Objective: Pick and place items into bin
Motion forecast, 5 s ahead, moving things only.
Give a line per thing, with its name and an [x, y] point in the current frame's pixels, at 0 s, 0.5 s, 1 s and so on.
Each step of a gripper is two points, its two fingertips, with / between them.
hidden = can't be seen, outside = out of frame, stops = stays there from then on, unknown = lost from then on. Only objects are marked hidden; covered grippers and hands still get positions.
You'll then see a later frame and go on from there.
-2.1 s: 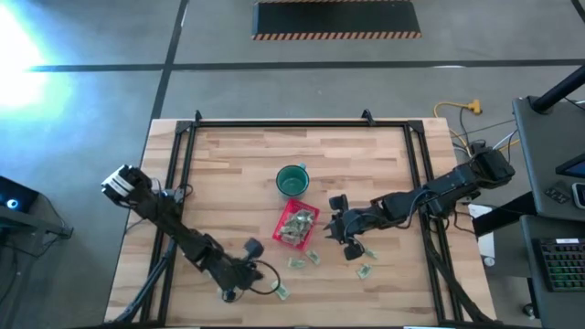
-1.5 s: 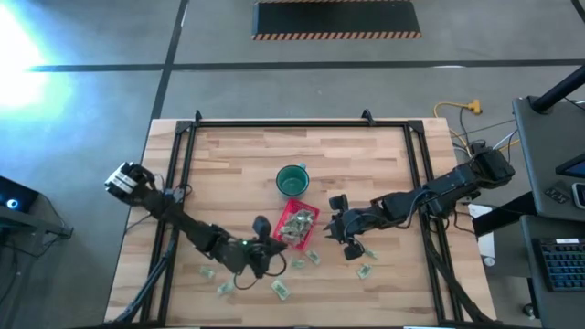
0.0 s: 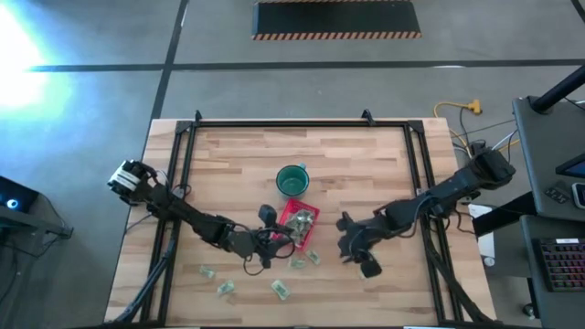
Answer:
small green toy banknote: [364, 271] hidden hidden hidden hidden [314, 239] [306, 228] [296, 215] [294, 219] stops
robot's left gripper: [294, 229]/[293, 237] [293, 229]/[292, 237] [292, 229]/[292, 237] [292, 229]/[291, 237] [292, 229]/[291, 237] [292, 229]/[291, 237] [291, 229]/[291, 237] [290, 231]/[289, 239] [289, 233]/[288, 241] [286, 249]/[284, 256] [284, 260]/[281, 269]
robot's right gripper: [342, 262]/[340, 258] [360, 274]/[358, 270] [360, 273]/[359, 266] [360, 274]/[359, 266] [357, 271]/[357, 271] [328, 251]/[328, 251] [308, 215]/[308, 215] [301, 208]/[301, 208] [299, 216]/[298, 210] [307, 221]/[306, 213] [313, 229]/[311, 222]

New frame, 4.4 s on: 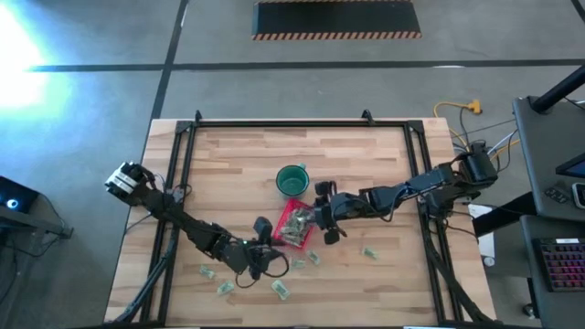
small green toy banknote: [281, 290] [281, 290] [281, 290] [281, 290] [282, 290] [283, 277] [288, 250] [291, 228] stops
robot's left gripper: [286, 243]/[284, 251] [283, 261]/[280, 269] [283, 264]/[280, 273] [279, 282]/[275, 289] [280, 283]/[278, 286] [279, 274]/[278, 275] [284, 234]/[284, 235] [285, 223]/[286, 226] [284, 222]/[285, 231] stops
robot's right gripper: [305, 219]/[304, 211] [312, 229]/[310, 222] [315, 229]/[313, 223] [317, 229]/[315, 223] [318, 229]/[316, 223] [320, 229]/[319, 223] [324, 227]/[323, 222] [325, 227]/[324, 222] [338, 234]/[338, 230] [361, 253]/[361, 250] [364, 247]/[364, 244]

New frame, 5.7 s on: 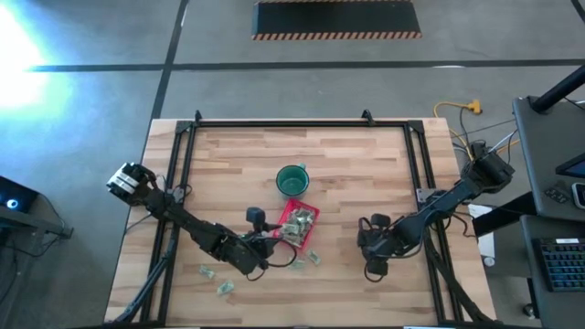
small green toy banknote: hidden hidden hidden [306, 213] [302, 214] [294, 216] stops
robot's left gripper: [281, 226]/[282, 235] [281, 225]/[282, 234] [281, 225]/[282, 234] [281, 225]/[282, 234] [280, 225]/[281, 234] [280, 225]/[281, 234] [280, 225]/[281, 234] [277, 230]/[278, 239] [253, 270]/[251, 281] [235, 282]/[234, 292] [225, 279]/[227, 289]
robot's right gripper: [368, 251]/[368, 245] [367, 250]/[367, 250] [343, 235]/[343, 235] [316, 212]/[316, 212] [307, 206]/[307, 206] [299, 210]/[299, 210] [298, 213]/[298, 212] [301, 217]/[300, 210] [318, 227]/[316, 220] [322, 236]/[320, 231] [322, 236]/[321, 231]

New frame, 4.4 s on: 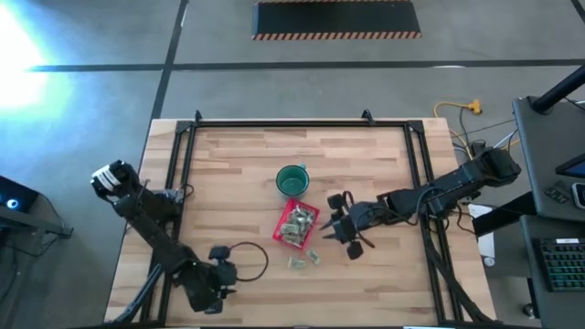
small green toy banknote: hidden hidden hidden [228, 287] hidden [280, 245] [296, 220] stops
robot's left gripper: [238, 280]/[237, 291] [225, 279]/[227, 288] [226, 280]/[228, 290] [228, 286]/[228, 286] [246, 277]/[246, 277] [279, 242]/[279, 242] [291, 220]/[291, 220] [291, 219]/[290, 223] [289, 220]/[288, 228] [287, 225]/[286, 234] [285, 233]/[283, 242]
robot's right gripper: [322, 236]/[320, 231] [322, 236]/[321, 231] [322, 236]/[321, 231] [323, 235]/[321, 231] [323, 235]/[321, 231] [323, 235]/[321, 231] [324, 235]/[323, 232] [324, 235]/[323, 232] [328, 260]/[325, 256] [320, 262]/[318, 259] [319, 264]/[316, 259]

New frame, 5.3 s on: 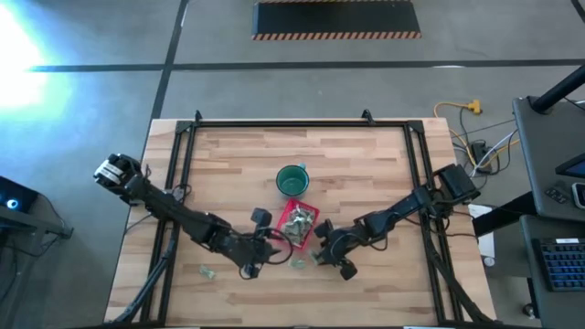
small green toy banknote: [313, 257] [315, 257] [311, 242] [300, 223] stops
robot's left gripper: [283, 238]/[281, 247] [283, 243]/[280, 253] [282, 243]/[280, 252] [282, 242]/[280, 252] [282, 243]/[280, 253] [292, 270]/[287, 278] [294, 261]/[290, 269] [292, 262]/[288, 270] [290, 263]/[286, 271] [291, 265]/[288, 270] [284, 270]/[283, 271]
robot's right gripper: [320, 263]/[317, 259] [321, 260]/[321, 260] [320, 251]/[320, 251] [301, 222]/[301, 222] [302, 231]/[300, 224] [314, 233]/[312, 224] [322, 234]/[319, 227] stops

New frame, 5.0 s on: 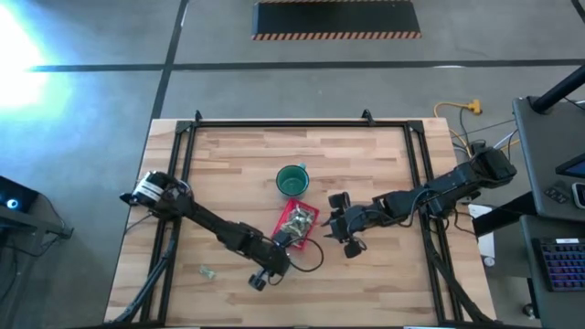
small green toy banknote: [289, 265] hidden hidden hidden [292, 243] [294, 230] stops
robot's left gripper: [284, 270]/[283, 271] [287, 269]/[285, 272] [291, 262]/[286, 272] [287, 265]/[287, 266] [295, 249]/[295, 250] [295, 234]/[294, 235] [291, 231]/[289, 241] [254, 254]/[252, 266] [221, 280]/[221, 293] [210, 270]/[210, 281] [210, 271]/[210, 278]

